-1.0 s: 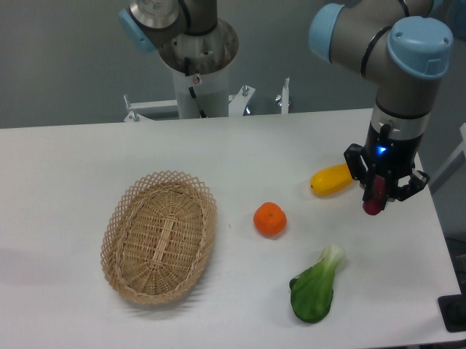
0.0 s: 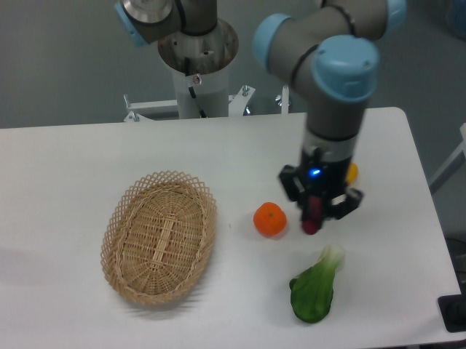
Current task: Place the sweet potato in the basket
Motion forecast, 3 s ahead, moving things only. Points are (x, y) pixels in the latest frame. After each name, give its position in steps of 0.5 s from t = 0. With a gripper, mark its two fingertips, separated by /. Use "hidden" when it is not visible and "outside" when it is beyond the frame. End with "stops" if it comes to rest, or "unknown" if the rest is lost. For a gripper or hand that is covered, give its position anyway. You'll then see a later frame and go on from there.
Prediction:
purple sweet potato: (313, 212) (242, 226) (170, 239) (168, 243) stops
black robot gripper: (304, 217)/(325, 220) (233, 232)/(251, 235) (161, 247)/(177, 251) (149, 246)/(188, 258) (154, 251)/(213, 268) (258, 244)/(309, 255) (333, 188)/(382, 207)

